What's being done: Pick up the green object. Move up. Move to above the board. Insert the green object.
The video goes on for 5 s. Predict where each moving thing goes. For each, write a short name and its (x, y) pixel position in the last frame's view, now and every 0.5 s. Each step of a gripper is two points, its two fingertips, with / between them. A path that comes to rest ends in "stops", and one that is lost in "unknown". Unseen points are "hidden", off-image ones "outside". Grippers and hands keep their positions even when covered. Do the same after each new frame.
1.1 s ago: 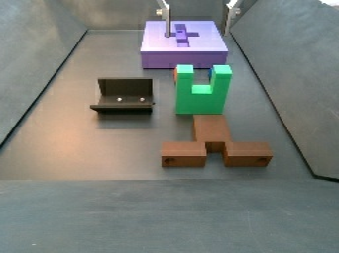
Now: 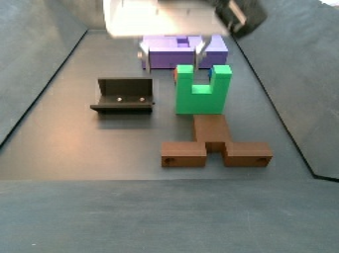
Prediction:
green U-shaped block: (202, 91) (202, 91) (199, 91) (196, 91) (197, 92) (195, 89) (197, 66) (204, 18) (207, 0) hidden hidden
gripper: (150, 72)/(192, 72) (156, 85)/(196, 84) (154, 83)/(194, 83) (165, 83)/(183, 83) (167, 86)/(185, 85) (164, 83)/(182, 83) (165, 65)/(185, 64) outside outside outside outside

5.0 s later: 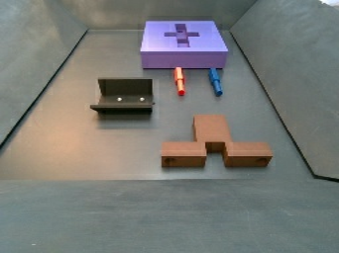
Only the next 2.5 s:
gripper: outside outside outside (156, 1)/(169, 1) (160, 7)/(173, 7) (160, 9)/(173, 10)

